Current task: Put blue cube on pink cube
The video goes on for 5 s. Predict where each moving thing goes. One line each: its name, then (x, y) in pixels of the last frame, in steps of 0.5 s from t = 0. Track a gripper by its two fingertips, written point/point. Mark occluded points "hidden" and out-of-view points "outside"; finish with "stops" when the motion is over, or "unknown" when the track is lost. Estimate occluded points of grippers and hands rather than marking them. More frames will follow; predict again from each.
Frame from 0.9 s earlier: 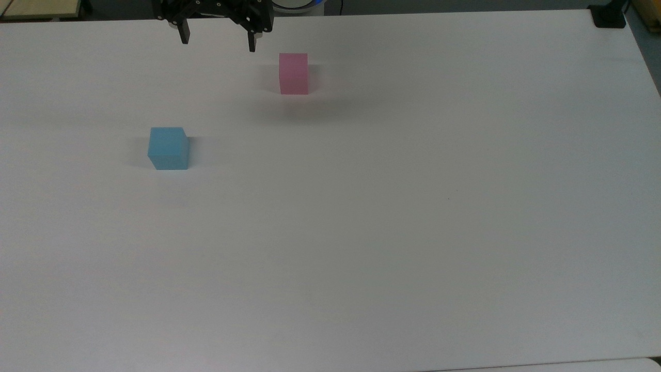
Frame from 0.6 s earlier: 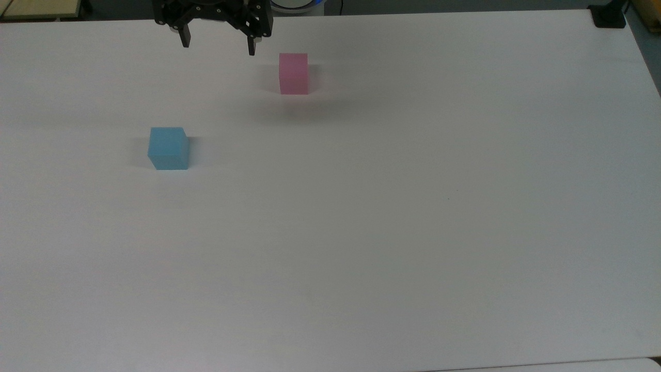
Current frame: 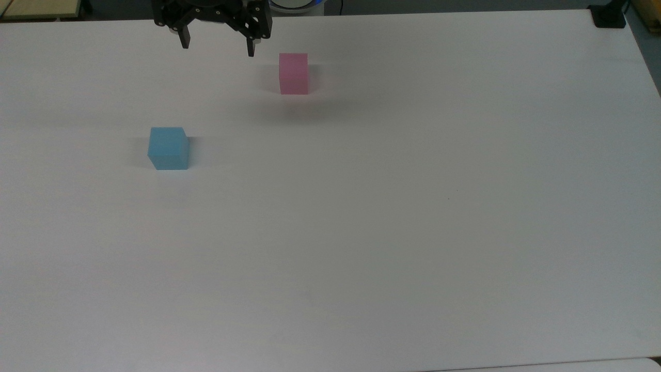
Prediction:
blue cube: (168, 148) (168, 148) (168, 148) (168, 148) (168, 148) (168, 148) (165, 141) (152, 112) (146, 81) (215, 66) (274, 37)
gripper: (189, 44)/(248, 51) (165, 50)/(223, 54) (122, 76)/(177, 81) (132, 114)/(180, 118) (138, 136)/(183, 140) (147, 145)/(191, 147) (158, 151)/(186, 152) (140, 112)/(172, 114) (128, 85)/(164, 87) (199, 82)/(236, 84) (264, 32)/(298, 29)

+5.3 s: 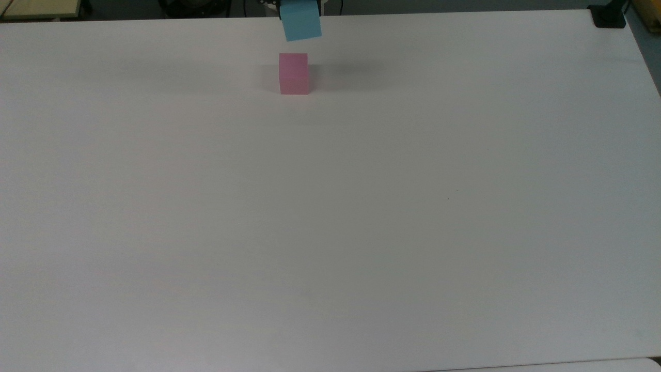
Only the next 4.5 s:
blue cube: (299, 16) (310, 28) (303, 49) (293, 55) stops
gripper: (283, 17)/(316, 13) (295, 31)/(325, 29) (291, 53)/(318, 53) (278, 56)/(305, 58) (277, 56)/(304, 58) (274, 55)/(305, 57) (267, 50)/(310, 53) (253, 8)/(303, 14) (248, 44)/(303, 51) (223, 62)/(280, 70)

